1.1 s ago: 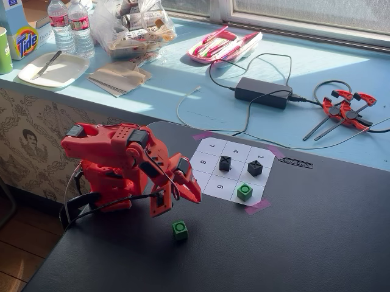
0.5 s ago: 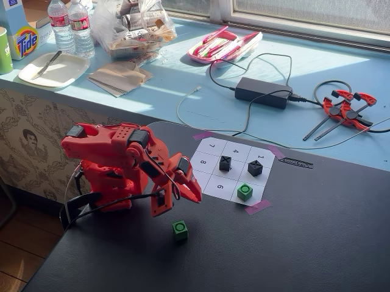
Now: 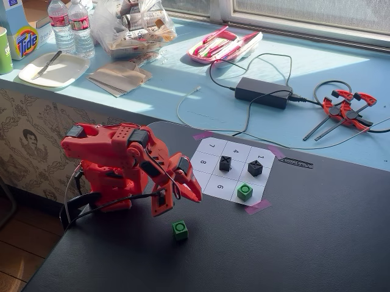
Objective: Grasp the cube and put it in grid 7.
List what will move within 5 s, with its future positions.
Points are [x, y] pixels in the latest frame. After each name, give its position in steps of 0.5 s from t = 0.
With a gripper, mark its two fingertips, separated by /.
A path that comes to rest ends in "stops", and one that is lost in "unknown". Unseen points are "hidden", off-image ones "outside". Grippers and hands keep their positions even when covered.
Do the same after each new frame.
green cube with circle mark: [180, 231] [180, 231] [180, 231] [180, 231] [180, 231] [180, 231] [181, 229] [194, 196] [209, 139] [206, 130] [212, 142]
red robot gripper: [197, 203]/[200, 201] [197, 203]/[200, 201] [197, 203]/[200, 201] [190, 191]/[193, 189] [174, 204]/[189, 201] [174, 229]/[195, 213] [175, 234]/[191, 221] [189, 202]/[199, 192] [205, 144]/[211, 134] [204, 134]/[207, 126] [211, 145]/[213, 137]

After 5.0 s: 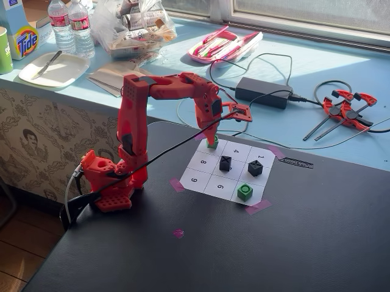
red robot gripper: [211, 145]/[213, 137] [217, 133]/[219, 123] [217, 153]/[225, 143] [201, 192]/[209, 186] [188, 213]/[191, 211] stops

